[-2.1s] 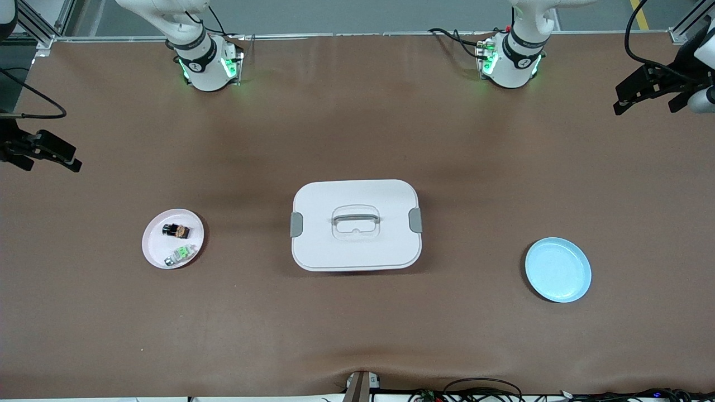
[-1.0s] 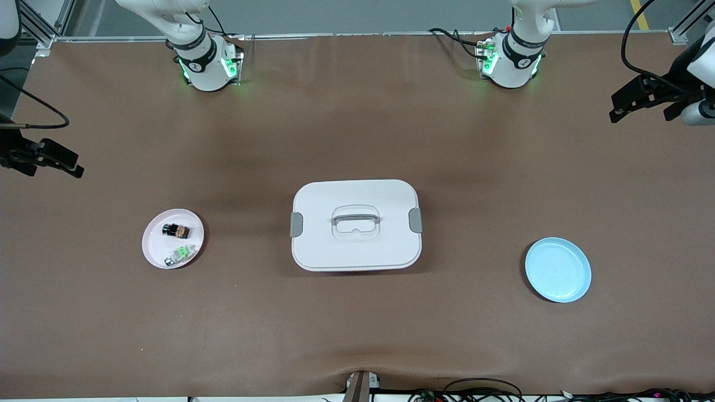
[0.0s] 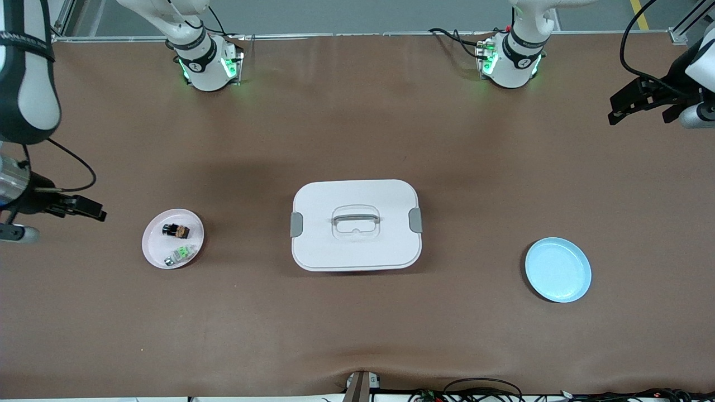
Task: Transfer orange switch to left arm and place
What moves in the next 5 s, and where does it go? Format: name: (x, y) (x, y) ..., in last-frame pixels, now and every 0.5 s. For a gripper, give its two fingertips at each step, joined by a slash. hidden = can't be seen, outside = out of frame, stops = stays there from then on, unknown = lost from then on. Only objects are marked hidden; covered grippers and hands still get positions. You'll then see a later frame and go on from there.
orange and black switch: (175, 231) (175, 231) (175, 231) (175, 231) (175, 231) (175, 231) (175, 231) (177, 230) (186, 224) (212, 211) (252, 194)
robot's right gripper: (66, 214)/(103, 217) (118, 222)/(149, 226) (140, 223)/(169, 227) (151, 226)/(179, 230) (159, 226)/(186, 229) (162, 228)/(189, 231) (167, 229)/(188, 231) (168, 226)/(187, 231) (175, 217)/(192, 227) (206, 199)/(218, 215) (258, 182)/(265, 203)

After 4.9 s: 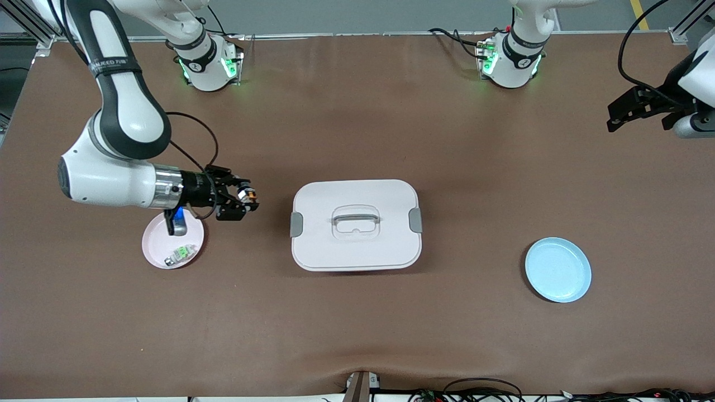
orange and black switch: (246, 197) (288, 180) (331, 174) (369, 183) (385, 188) (398, 191) (400, 192) (402, 193) (405, 195) (448, 212) (491, 229)
robot's left gripper: (611, 128)/(661, 125) (578, 134)/(625, 136) (509, 154)/(550, 163) (444, 160)/(483, 171) (414, 168)/(450, 178) (388, 172)/(422, 177) (388, 181)/(415, 184) (388, 190)/(405, 192) (390, 191)/(403, 193) (405, 197)/(418, 198) (472, 225)/(484, 224)
robot's right gripper: (250, 184)/(259, 205) (294, 168)/(300, 193) (336, 159)/(339, 188) (378, 166)/(382, 195) (392, 170)/(395, 200) (406, 175)/(409, 206) (408, 175)/(411, 206) (412, 173)/(414, 205) (413, 174)/(415, 206) (408, 172)/(410, 214) (392, 187)/(393, 229)

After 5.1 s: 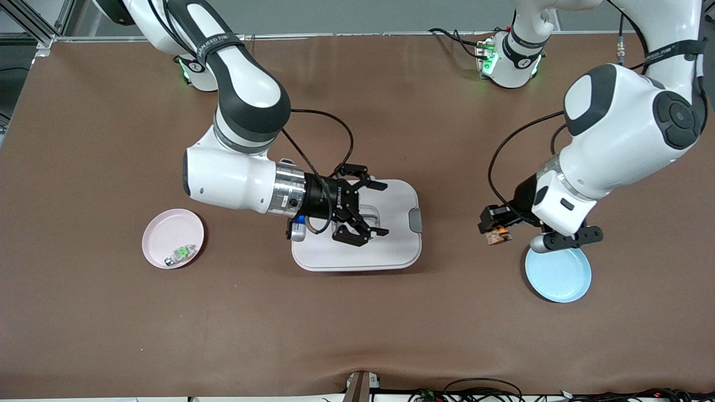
orange and black switch: (497, 231) (532, 247) (556, 258) (565, 260) (564, 262) (560, 264) stops
robot's left gripper: (482, 229)/(494, 227) (530, 247)/(543, 249) (552, 254)/(565, 260) (560, 251)/(570, 260) (566, 258)/(572, 269) (557, 263)/(560, 274) (554, 261)/(556, 272) (560, 257)/(567, 284) (579, 253)/(599, 284) (596, 251)/(634, 273) (610, 237)/(652, 246)
robot's right gripper: (386, 188)/(389, 230) (327, 185)/(359, 197) (232, 209)/(272, 199) (164, 221)/(208, 206) (110, 216)/(159, 203) (81, 210)/(131, 201) (41, 199)/(91, 194) (29, 173)/(80, 169) (31, 170)/(78, 171) (45, 162)/(90, 164) (50, 158)/(94, 161)

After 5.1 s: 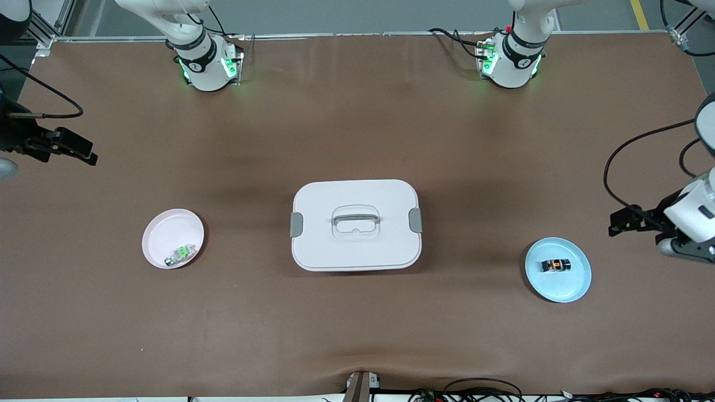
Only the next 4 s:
robot's left gripper: (613, 231)/(656, 239) (645, 187)/(692, 191) (649, 171)/(699, 176) (615, 148)/(664, 147) (608, 127)/(657, 124) (598, 121)/(647, 118) (605, 121)/(654, 118) (606, 124)/(655, 121) (606, 128)/(655, 125)

